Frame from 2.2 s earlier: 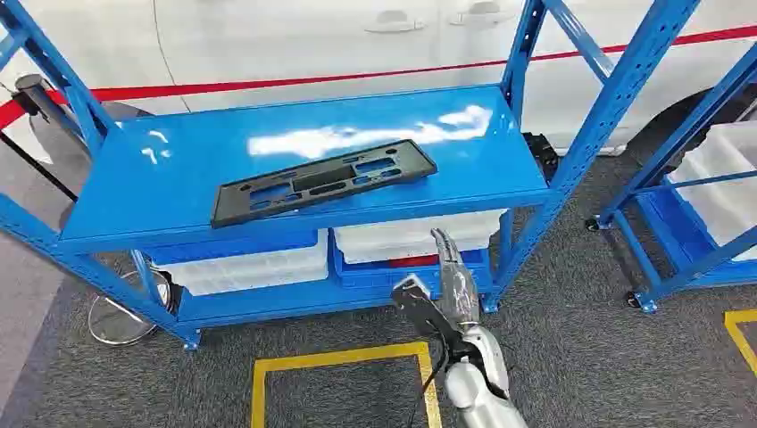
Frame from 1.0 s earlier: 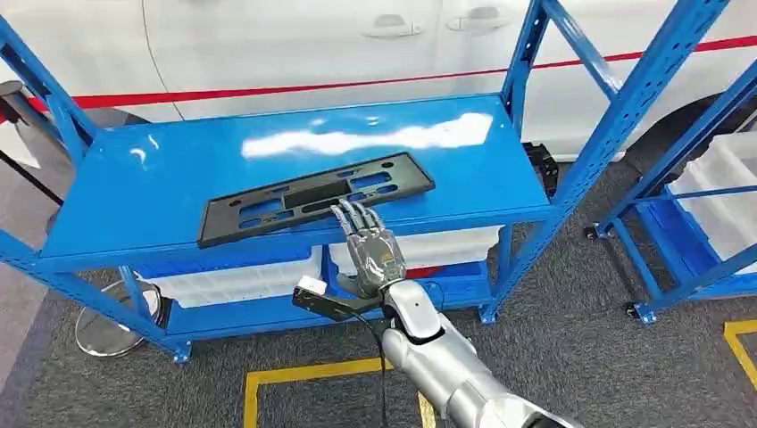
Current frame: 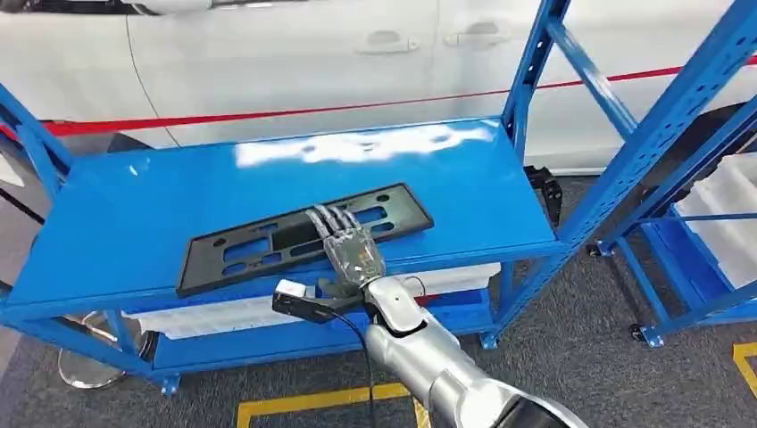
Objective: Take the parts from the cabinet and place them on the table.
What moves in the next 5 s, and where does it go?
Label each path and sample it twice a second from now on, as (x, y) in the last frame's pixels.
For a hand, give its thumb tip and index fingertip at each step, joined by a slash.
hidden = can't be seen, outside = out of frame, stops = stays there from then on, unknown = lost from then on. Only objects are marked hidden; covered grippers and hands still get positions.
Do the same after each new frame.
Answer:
black plastic license plate holder: (307, 239) (307, 248) (298, 260) (306, 174) (313, 89) (421, 120) (491, 178) (532, 218) (538, 234) (544, 244) (538, 241)
right robot hand: (321, 283)/(309, 210) (312, 277)/(300, 227) (305, 271)/(295, 247) (318, 206)/(319, 183) (331, 141)/(344, 119) (415, 181)/(436, 169) (464, 253)/(483, 245) (498, 303)/(517, 296) (510, 318)/(532, 310) (518, 325)/(541, 317) (514, 321)/(538, 315)

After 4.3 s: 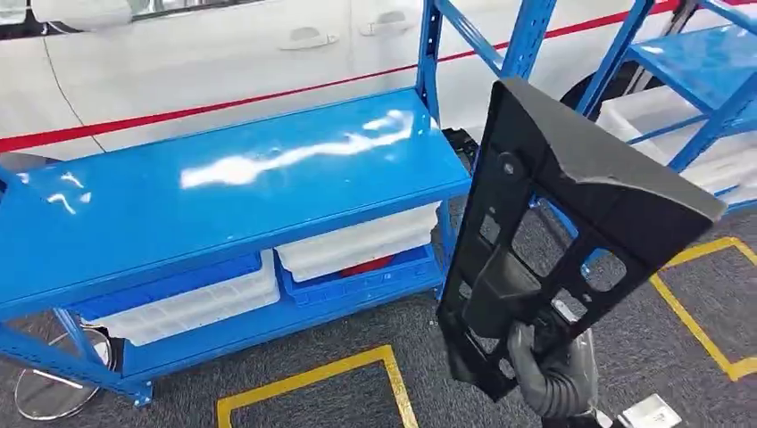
black plastic license plate holder: (546, 245) (541, 242) (535, 239) (535, 224) (538, 219) (536, 225) (523, 242) (506, 249) (502, 255) (485, 258) (477, 259)
right robot hand: (520, 326)/(542, 318) (516, 322)/(539, 316) (511, 318)/(536, 313) (512, 303)/(538, 296) (514, 298)/(540, 293) (513, 302)/(538, 296) (510, 311)/(533, 304) (498, 313)/(520, 302) (495, 316)/(517, 305) (485, 317)/(506, 304) (482, 315)/(500, 299)

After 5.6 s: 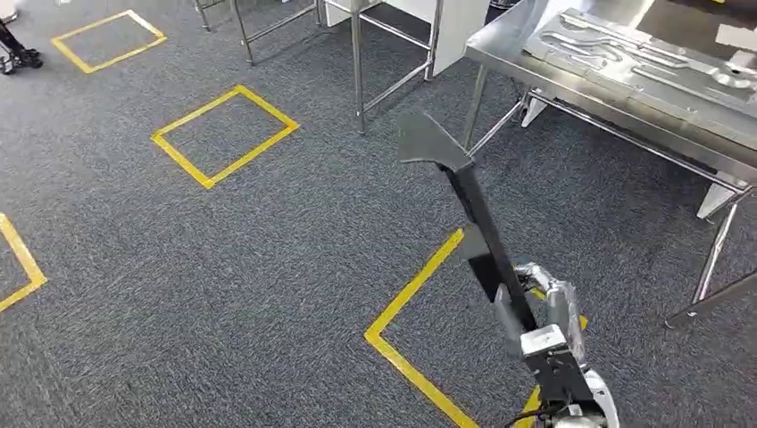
black plastic license plate holder: (488, 251) (505, 142) (495, 134) (485, 127) (512, 102) (540, 74) (528, 64) (497, 61) (481, 86) (465, 111) (450, 136)
right robot hand: (502, 288)/(516, 272) (515, 171)/(524, 150) (506, 158)/(516, 137) (497, 145)/(507, 125) (520, 134)/(534, 112) (537, 119)/(557, 96) (519, 92)/(534, 68) (483, 60)/(488, 33) (469, 85)/(473, 60) (455, 110)/(458, 87) (441, 135)/(442, 114)

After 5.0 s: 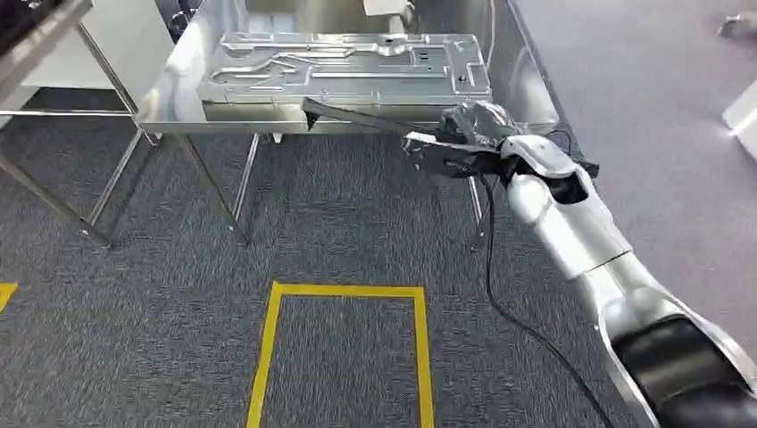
black plastic license plate holder: (450, 136) (422, 125) (395, 113) (402, 116) (405, 124) (397, 143) (378, 198) (386, 209) (387, 208) (391, 204) (394, 188)
right robot hand: (441, 135)/(442, 114) (418, 126)/(414, 101) (395, 117)/(386, 88) (401, 118)/(389, 92) (406, 127)/(393, 100) (395, 148)/(383, 123) (384, 209)/(372, 185) (383, 229)/(377, 189) (366, 220)/(364, 169) (391, 189)/(429, 93) (457, 233)/(503, 135)

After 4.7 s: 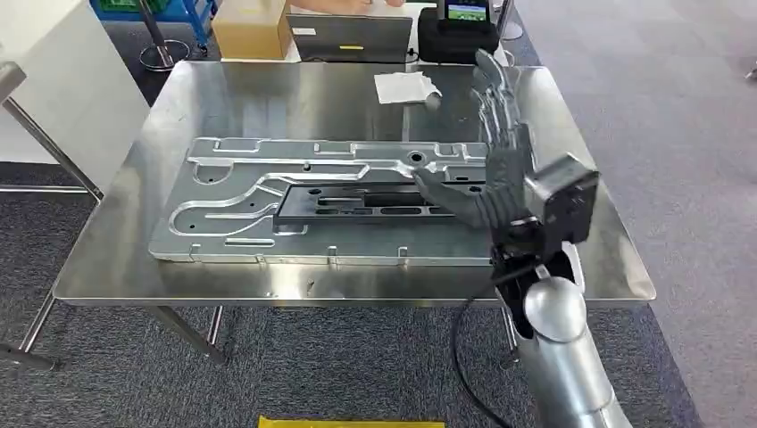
black plastic license plate holder: (396, 202) (393, 179) (422, 155) (470, 137) (519, 136) (576, 152) (634, 175) (685, 196) (725, 212) (745, 222) hidden
right robot hand: (415, 174)/(479, 52) (484, 273)/(519, 190) (497, 322)/(511, 268) (483, 332)/(487, 292) outside outside outside outside outside outside outside

